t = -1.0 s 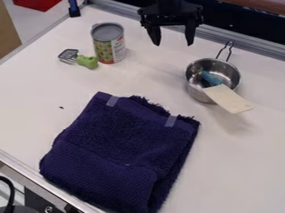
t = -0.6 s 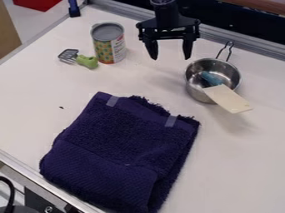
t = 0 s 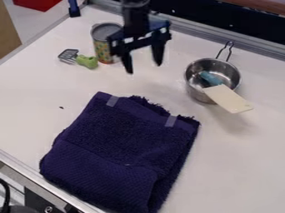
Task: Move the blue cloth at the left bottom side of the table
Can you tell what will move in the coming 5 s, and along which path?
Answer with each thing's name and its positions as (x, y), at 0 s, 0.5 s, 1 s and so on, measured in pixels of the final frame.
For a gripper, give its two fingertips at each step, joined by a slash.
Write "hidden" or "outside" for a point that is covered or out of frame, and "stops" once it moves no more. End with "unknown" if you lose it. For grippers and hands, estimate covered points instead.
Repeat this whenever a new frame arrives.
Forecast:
dark blue cloth: (120, 150) (120, 150) (120, 150) (120, 150) (113, 142) (100, 133) (85, 124) (72, 114) (69, 113) stops
black robot gripper: (130, 73)/(159, 65) (135, 110)/(145, 109) (135, 132)/(144, 130) (121, 133)/(130, 130) (105, 121)/(114, 118) (88, 112)/(97, 109) (69, 104)/(78, 102) (53, 95)/(62, 93) (48, 93)/(57, 91) (78, 86)/(86, 84) (107, 79)/(116, 76)

